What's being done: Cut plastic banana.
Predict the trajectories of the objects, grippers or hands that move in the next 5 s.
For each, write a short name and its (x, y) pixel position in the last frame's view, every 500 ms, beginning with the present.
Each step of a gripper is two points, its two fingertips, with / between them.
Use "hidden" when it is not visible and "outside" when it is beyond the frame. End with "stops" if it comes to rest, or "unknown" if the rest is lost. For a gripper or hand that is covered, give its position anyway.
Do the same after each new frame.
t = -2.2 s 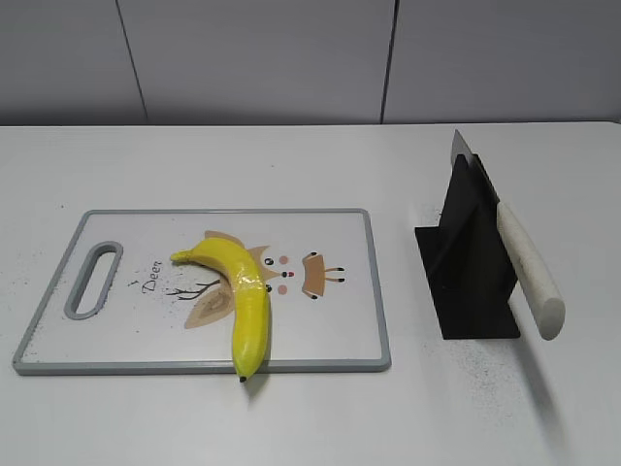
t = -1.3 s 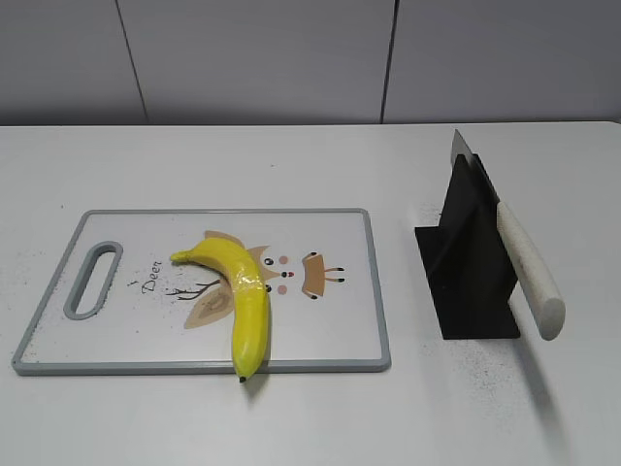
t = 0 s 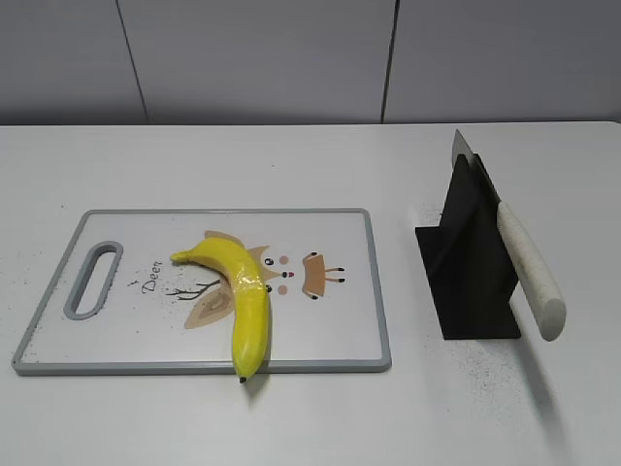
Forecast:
knife with white handle: (506, 231) (506, 231) (506, 231) (506, 231) (524, 204) (546, 169) (497, 122) (402, 123) (314, 167) (279, 191) (278, 189)
robot's left gripper: outside outside outside outside outside outside outside outside outside (131, 139)/(125, 196) (169, 178)/(166, 216)
robot's right gripper: outside outside (509, 273)/(583, 267) (517, 320)/(537, 319) (520, 312)/(541, 312) (551, 263)/(573, 264) (555, 206)/(571, 198) (505, 192)/(510, 179) (416, 207)/(414, 194) (401, 224)/(398, 211) (397, 223)/(394, 210)

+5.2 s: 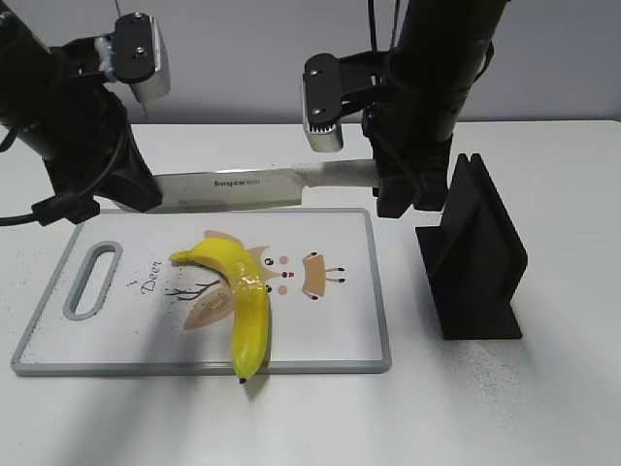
knife with white handle: (278, 187) (270, 259) (270, 263) (274, 193) (289, 175) (303, 156) (327, 139) (362, 124) (415, 122) (486, 138) (550, 160)
robot's left gripper: (171, 198)/(171, 201) (181, 282)/(181, 283) (192, 288)/(192, 289) (184, 209)/(184, 209) (186, 162)/(189, 213) (163, 110)/(186, 165) (43, 74)/(93, 93) outside outside outside outside
robot's right gripper: (388, 214)/(385, 200) (377, 276)/(374, 264) (384, 288)/(381, 276) (380, 215)/(378, 202) (375, 204)/(373, 192) (384, 201)/(383, 188) (374, 171)/(385, 162) (363, 143)/(381, 140) (437, 187)/(456, 184) (512, 215)/(533, 213) (601, 265)/outside

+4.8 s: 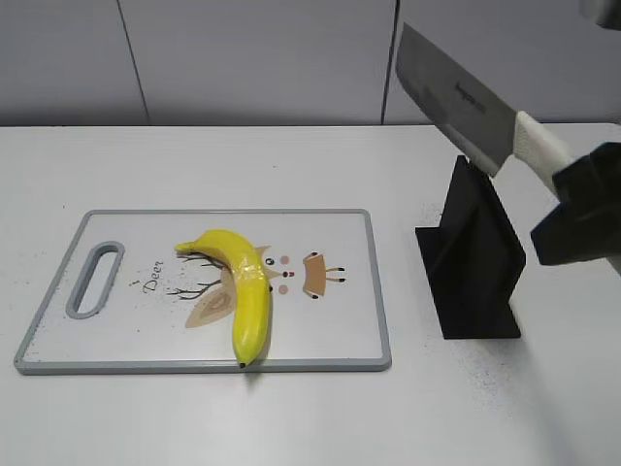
knife with white handle: (520, 152) (582, 168) (576, 161) (538, 189) (523, 205) (514, 225) (510, 231) stops
robot's right gripper: (554, 245)/(576, 243) (611, 268)/outside (576, 239)/(599, 240) (536, 260)/(558, 260) (525, 267)/(546, 266) (518, 290)/(538, 288) (509, 285)/(543, 282) (482, 215)/(557, 204) (529, 93)/(611, 73) outside outside

